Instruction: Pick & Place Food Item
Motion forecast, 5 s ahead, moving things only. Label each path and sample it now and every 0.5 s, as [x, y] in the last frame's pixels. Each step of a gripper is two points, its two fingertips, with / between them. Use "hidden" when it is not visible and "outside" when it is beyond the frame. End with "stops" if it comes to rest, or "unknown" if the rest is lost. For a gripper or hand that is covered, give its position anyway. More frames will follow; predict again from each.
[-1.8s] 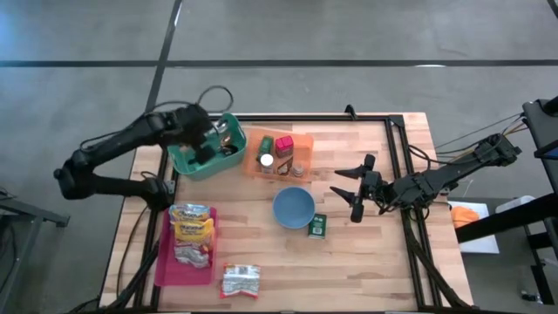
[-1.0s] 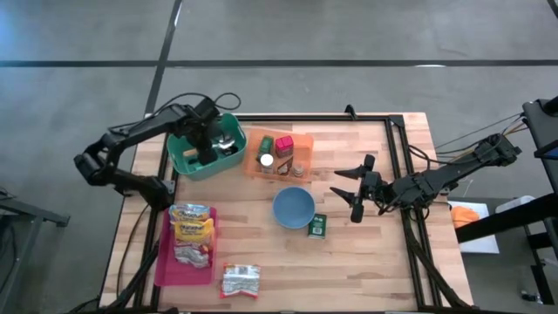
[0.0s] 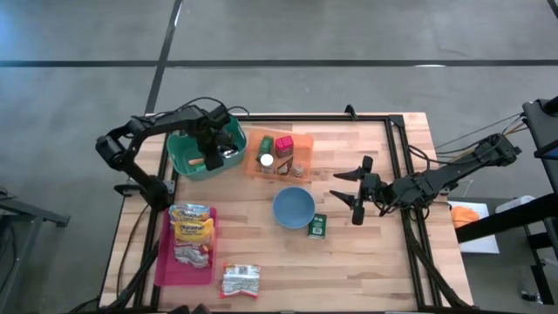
robot's left gripper: [212, 158]/[212, 158] [211, 155]/[213, 159] [208, 148]/[212, 155] [213, 157]/[217, 165] [218, 199]/[221, 209] [227, 261]/[225, 272] [229, 279]/[224, 289] [230, 298]/[223, 309] [230, 295]/[220, 308] [231, 288]/[220, 298] [237, 280]/[227, 289]
robot's right gripper: [329, 191]/[332, 176] [329, 191]/[332, 176] [329, 191]/[332, 176] [329, 191]/[332, 176] [329, 191]/[332, 177] [323, 198]/[326, 183] stops

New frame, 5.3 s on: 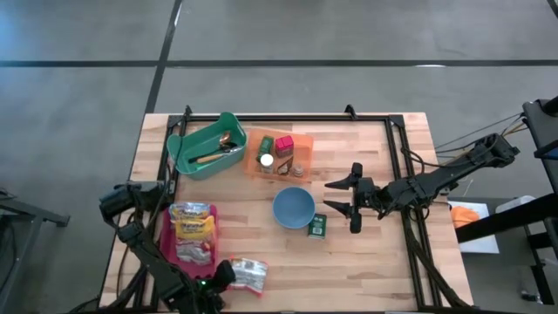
orange and silver snack packet: [247, 275] [244, 276] [245, 279] [245, 276] [223, 273] [208, 269] [200, 263] [198, 265] [198, 268] [192, 267] [191, 269]
robot's left gripper: [236, 281]/[230, 287] [232, 285]/[232, 285] [235, 287]/[235, 287] [234, 277]/[234, 277] [210, 274]/[210, 274] [193, 267]/[193, 267] [190, 261]/[190, 261] [190, 266]/[190, 266] [191, 271]/[191, 271] [180, 263]/[180, 263] [180, 262]/[180, 262]

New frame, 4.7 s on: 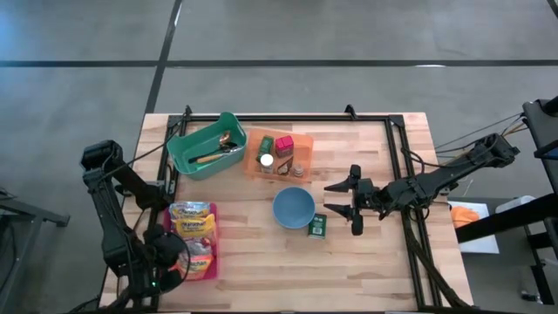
robot's left gripper: [179, 257]/[179, 257] [181, 267]/[181, 268] [184, 255]/[186, 266] [177, 253]/[180, 267] [200, 238]/[207, 249] [223, 203]/[229, 215] [223, 193]/[227, 206] [220, 186]/[225, 199] stops
robot's right gripper: [323, 205]/[323, 190] [323, 205]/[323, 190] [323, 205]/[323, 190] [323, 205]/[323, 190] [323, 203]/[323, 188] [321, 197]/[327, 190] [317, 210]/[327, 203] [319, 217]/[332, 212] [313, 235]/[325, 229] [314, 233]/[325, 227] [306, 238]/[326, 229]

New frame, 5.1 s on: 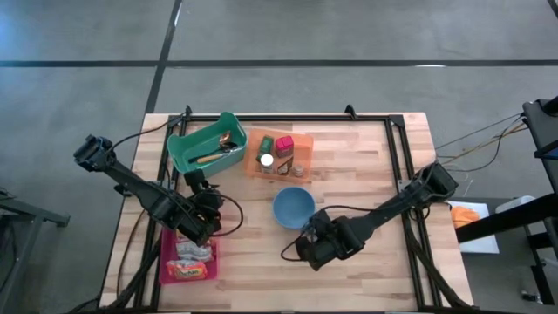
green spice tin: hidden hidden hidden hidden hidden [317, 226] [317, 225] [317, 223] [325, 215] [320, 208] [308, 207]
robot's left gripper: [220, 185]/[224, 198] [220, 186]/[225, 199] [222, 186]/[226, 200] [222, 187]/[227, 200] [222, 187]/[227, 200] [222, 187]/[227, 201] [223, 188]/[227, 201] [224, 189]/[228, 202] [247, 192]/[253, 206] [273, 195]/[275, 205] [286, 193]/[290, 201]
robot's right gripper: [303, 241]/[322, 230] [302, 239]/[322, 230] [305, 236]/[325, 229] [305, 229]/[325, 224] [311, 225]/[332, 221] [316, 225]/[337, 220] [318, 224]/[335, 219] [322, 223]/[335, 219] [333, 224]/[346, 217] [323, 218]/[332, 206] [308, 214]/[316, 201]

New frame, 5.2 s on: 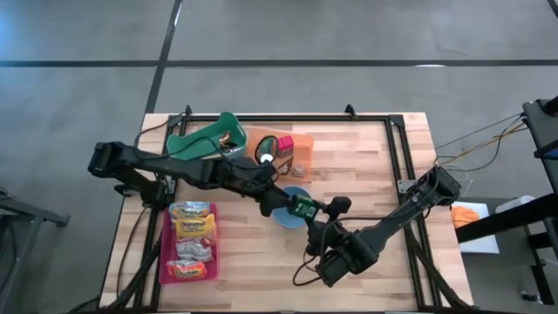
green spice tin: [303, 208] [300, 206] [299, 205] [296, 188] [290, 151] [293, 129] [300, 133] [298, 143] [296, 150] [294, 154] hidden
robot's left gripper: [289, 197]/[293, 205] [294, 198]/[297, 205] [295, 204]/[297, 208] [293, 194]/[294, 199] [281, 146]/[284, 151] [288, 127]/[290, 132] [296, 127]/[297, 133] [294, 139]/[295, 144] [295, 147]/[295, 153] [289, 155]/[289, 161] [284, 157]/[284, 163]
robot's right gripper: [305, 215]/[313, 201] [300, 214]/[308, 200] [299, 212]/[307, 198] [298, 214]/[310, 195] [318, 200]/[334, 181] [324, 192]/[340, 173] [336, 170]/[354, 153] [342, 155]/[362, 141] stops

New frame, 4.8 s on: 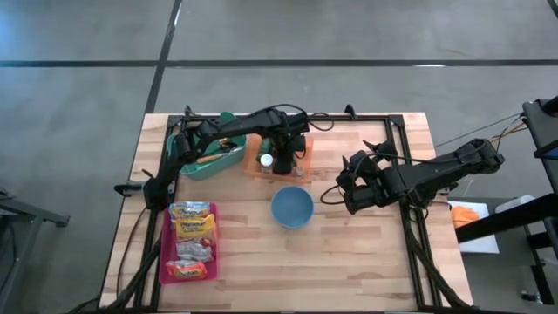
white-capped spice jar: [267, 163] [267, 163] [267, 163] [267, 163] [267, 163] [267, 163] [267, 164] [270, 169] [271, 174] stops
robot's left gripper: [286, 156]/[286, 161] [284, 158]/[284, 163] [284, 152]/[284, 165] [278, 139]/[283, 152] [253, 135]/[262, 144] [249, 140]/[261, 146] [253, 146]/[264, 153] [257, 148]/[268, 155] [253, 154]/[263, 162] [256, 156]/[262, 167] [264, 163]/[261, 176]
robot's right gripper: [343, 156]/[362, 142] [343, 156]/[362, 142] [343, 156]/[362, 142] [342, 156]/[361, 141] [340, 151]/[361, 139] [337, 151]/[356, 138] [335, 136]/[356, 124] stops

